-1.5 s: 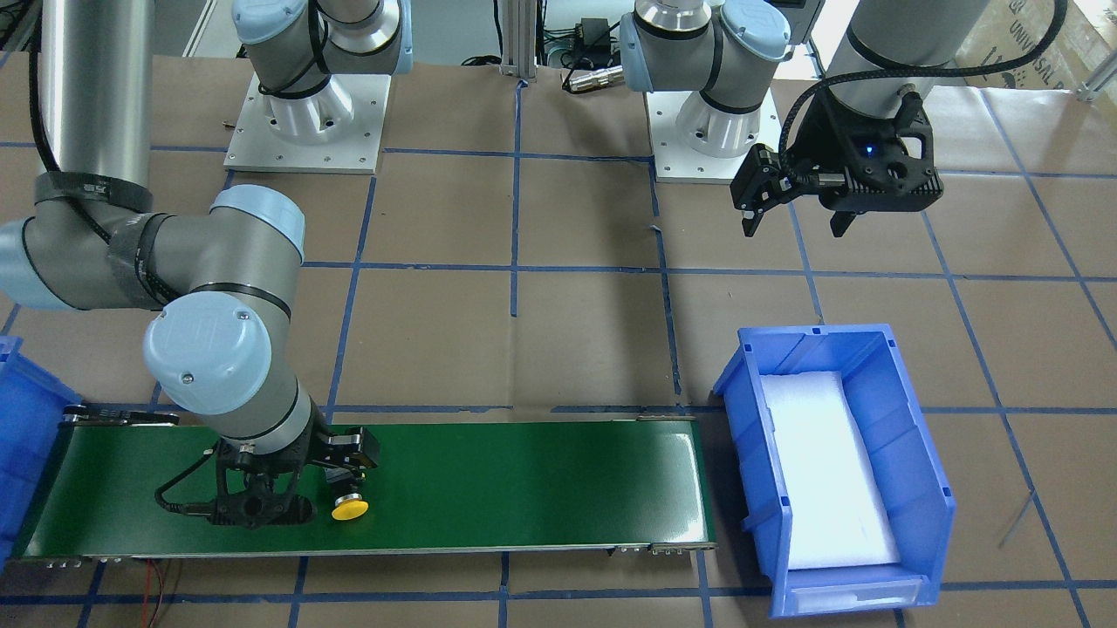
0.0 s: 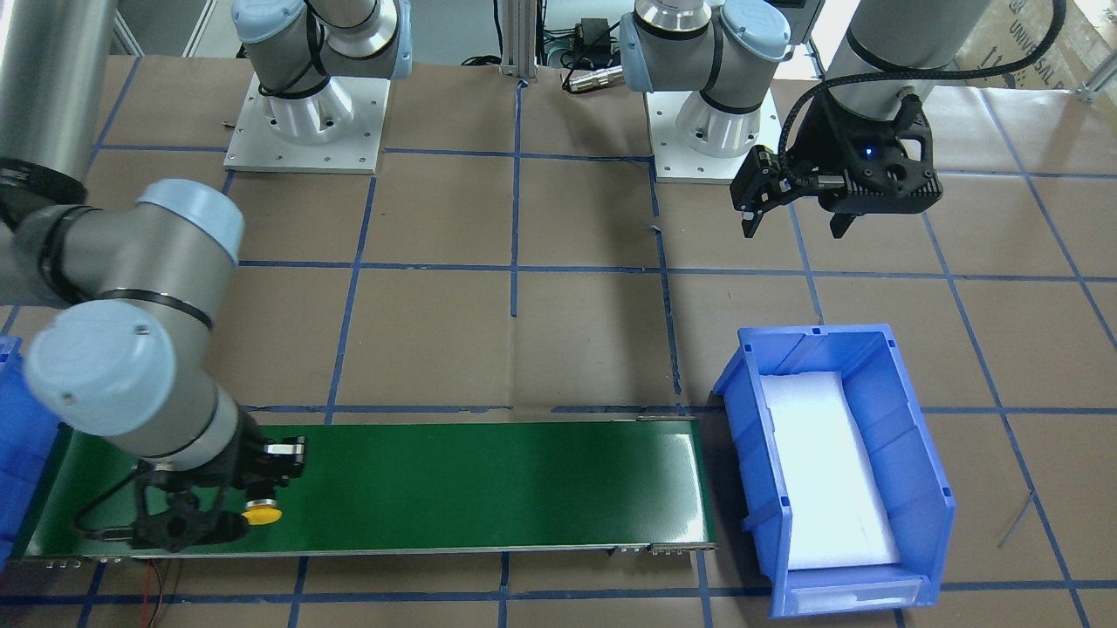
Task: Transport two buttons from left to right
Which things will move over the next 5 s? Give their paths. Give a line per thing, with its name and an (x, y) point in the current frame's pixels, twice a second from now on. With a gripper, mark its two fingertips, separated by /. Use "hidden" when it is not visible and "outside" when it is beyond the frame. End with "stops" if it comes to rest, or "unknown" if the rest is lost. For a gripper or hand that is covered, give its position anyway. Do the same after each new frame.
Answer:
robot's left gripper: (830, 233)/(749, 232) (831, 232)/(751, 231) (831, 231)/(751, 231) (831, 231)/(751, 231) (832, 231)/(751, 231) (833, 231)/(752, 230) (835, 231)/(754, 229) (855, 227)/(771, 227) (843, 231)/(761, 230) (835, 233)/(754, 232) (833, 233)/(753, 234)
robot's right gripper: (197, 476)/(156, 480) outside outside outside outside outside outside outside outside outside (101, 291)/outside

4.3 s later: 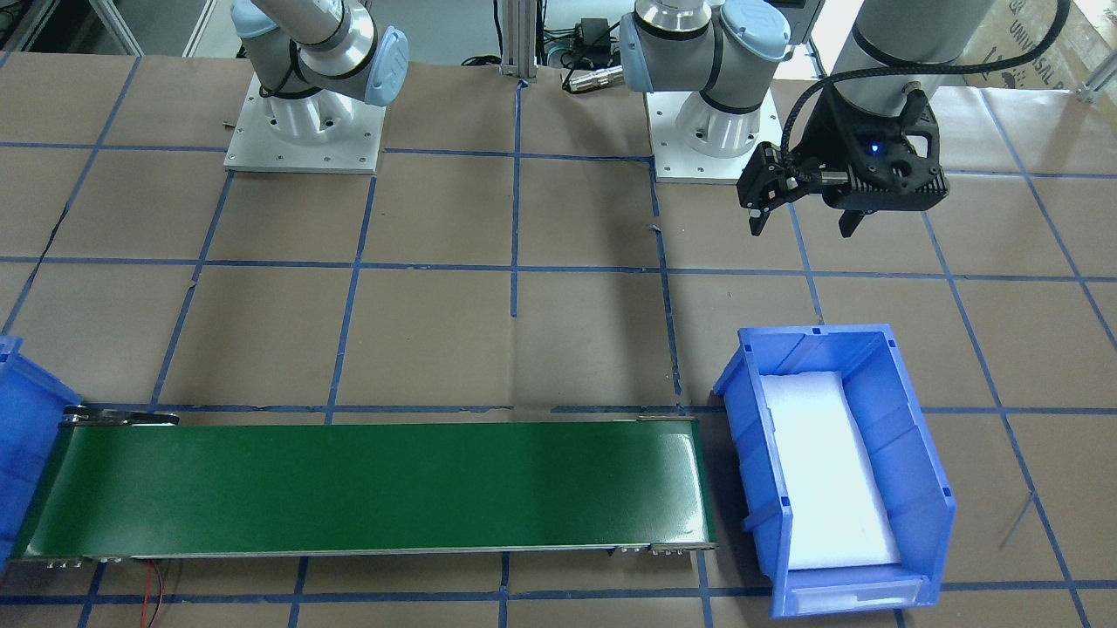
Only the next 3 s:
robot's right gripper: outside (67, 323)/outside (146, 269)/(43, 285) (237, 252)/(135, 264) (253, 247)/(153, 259) (248, 245)/(148, 251) (248, 247)/(150, 248)

